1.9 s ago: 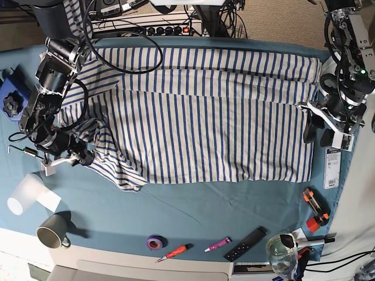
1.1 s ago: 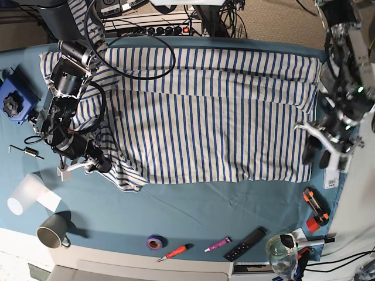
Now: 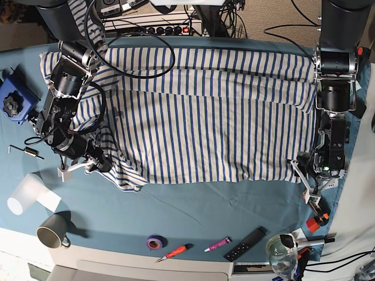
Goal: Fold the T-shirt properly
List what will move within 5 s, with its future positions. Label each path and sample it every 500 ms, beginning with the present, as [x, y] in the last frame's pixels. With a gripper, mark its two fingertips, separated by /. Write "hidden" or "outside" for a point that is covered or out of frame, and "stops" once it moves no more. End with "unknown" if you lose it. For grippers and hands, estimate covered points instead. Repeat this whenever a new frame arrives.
blue and white striped T-shirt: [187, 114] [187, 114] [187, 115] [188, 115] [188, 111] [186, 104] [184, 96] [182, 88] [180, 84] stops
robot's left gripper: [310, 173]/[297, 171] [301, 172]/[300, 172] [306, 179]/[305, 178] [306, 184]/[305, 184] [317, 169]/[316, 169] [323, 154]/[322, 154] [338, 139]/[337, 139] [331, 113]/[330, 112] [322, 93]/[321, 93] [321, 84]/[320, 83] [326, 74]/[315, 69]
robot's right gripper: [114, 160]/[108, 154] [111, 156]/[110, 156] [104, 172]/[103, 172] [101, 174]/[100, 173] [87, 161]/[87, 161] [59, 142]/[58, 141] [59, 125]/[58, 125] [49, 112]/[48, 111] [40, 98]/[40, 98] [43, 82]/[43, 82] [48, 73]/[41, 70]

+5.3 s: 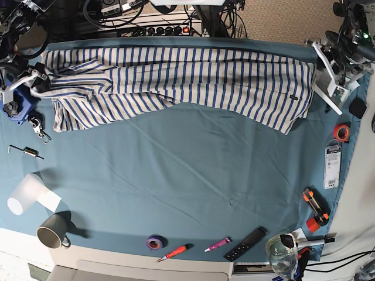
blue and white striped T-shirt: [178, 83] [178, 83] [178, 83] [178, 83] [178, 83] [176, 84] [173, 84] [167, 84] [154, 84] [134, 84] [131, 84]
robot's left gripper: [330, 75]/[318, 70] [353, 89]/[341, 85] [354, 89]/[342, 86] [348, 102]/[334, 98] [310, 106]/[289, 97] [307, 100]/[288, 95] [295, 95]/[292, 93] [299, 103]/[295, 102] [243, 89]/[239, 86] [180, 83]/[177, 80] [152, 81]/[149, 77]
robot's right gripper: [50, 84]/[43, 81] [48, 89]/[39, 87] [49, 66]/[40, 64] [42, 80]/[32, 80] [42, 82]/[31, 82] [41, 83]/[31, 82] stops

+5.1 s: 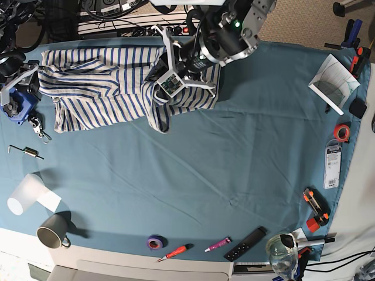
robot's left gripper: [152, 83]/[149, 79] [147, 89]/[136, 75] [150, 83]/[148, 80] [164, 73]/[164, 73] [161, 68]/[161, 68] [137, 51]/[137, 50] [143, 76]/[143, 76] [155, 84]/[155, 84] [142, 65]/[142, 65] [119, 74]/[119, 74] [152, 92]/[152, 92]

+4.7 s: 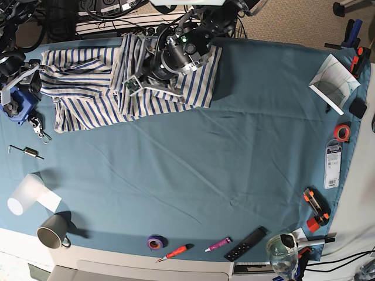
robot's left gripper: [140, 81]/[140, 81] [161, 102]/[160, 102] [223, 130]/[223, 130] [220, 120]/[220, 120] [202, 91]/[202, 91] [188, 75]/[188, 75] [186, 73]/[185, 73] stops
robot's right gripper: [41, 84]/[31, 84] [41, 86]/[30, 85] [40, 86]/[30, 86] [40, 88]/[30, 87] [40, 88]/[30, 87] [37, 95]/[27, 94] [27, 89]/[17, 87] [34, 90]/[20, 88] [52, 92]/[42, 88] [74, 96]/[66, 92] [93, 98]/[91, 98]

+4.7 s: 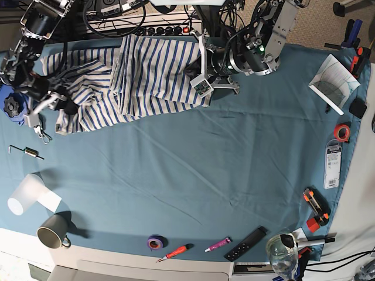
blue and white striped T-shirt: [128, 81] [124, 87] [120, 93] [120, 97] [129, 94] [139, 89] [143, 86] stops
robot's left gripper: [185, 74]/[185, 73] [185, 74]/[184, 74] [166, 82]/[165, 82] [185, 83]/[184, 83] [223, 89]/[222, 88] [259, 88]/[258, 88] [258, 92]/[258, 91] [257, 95]/[257, 95] [257, 95]/[256, 95] [228, 103]/[228, 102] [189, 99]/[189, 99]
robot's right gripper: [88, 99]/[82, 96] [85, 98]/[82, 98] [50, 140]/[47, 139] [73, 147]/[72, 147] [102, 132]/[101, 133] [148, 111]/[147, 114] [174, 82]/[173, 84] [182, 79]/[180, 88] [161, 125]/[157, 133] [80, 135]/[72, 138] [69, 107]/[65, 108]

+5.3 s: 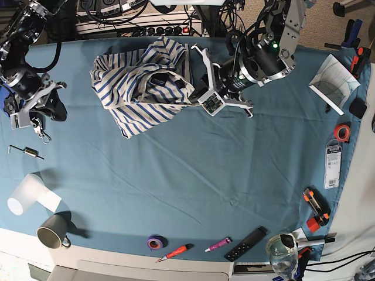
blue and white striped T-shirt: [145, 85] [147, 82] [153, 74] [153, 75] [154, 75] [154, 75] [155, 75] [157, 76] [159, 76] [161, 79] [163, 86]
robot's left gripper: [190, 101]/[190, 101] [191, 97]/[191, 96] [191, 97]/[191, 96] [179, 76]/[179, 76] [187, 84]/[186, 83] [187, 86]/[186, 86] [187, 86]/[186, 86] [187, 90]/[187, 90] [189, 104]/[189, 103] [184, 104]/[184, 104] [178, 90]/[178, 90]
robot's right gripper: [67, 112]/[67, 113] [105, 121]/[105, 121] [130, 94]/[130, 94] [124, 109]/[123, 109] [139, 103]/[139, 103] [170, 66]/[170, 66] [158, 72]/[158, 73] [139, 84]/[139, 84] [142, 64]/[142, 64] [147, 73]/[147, 73] [152, 88]/[152, 88]

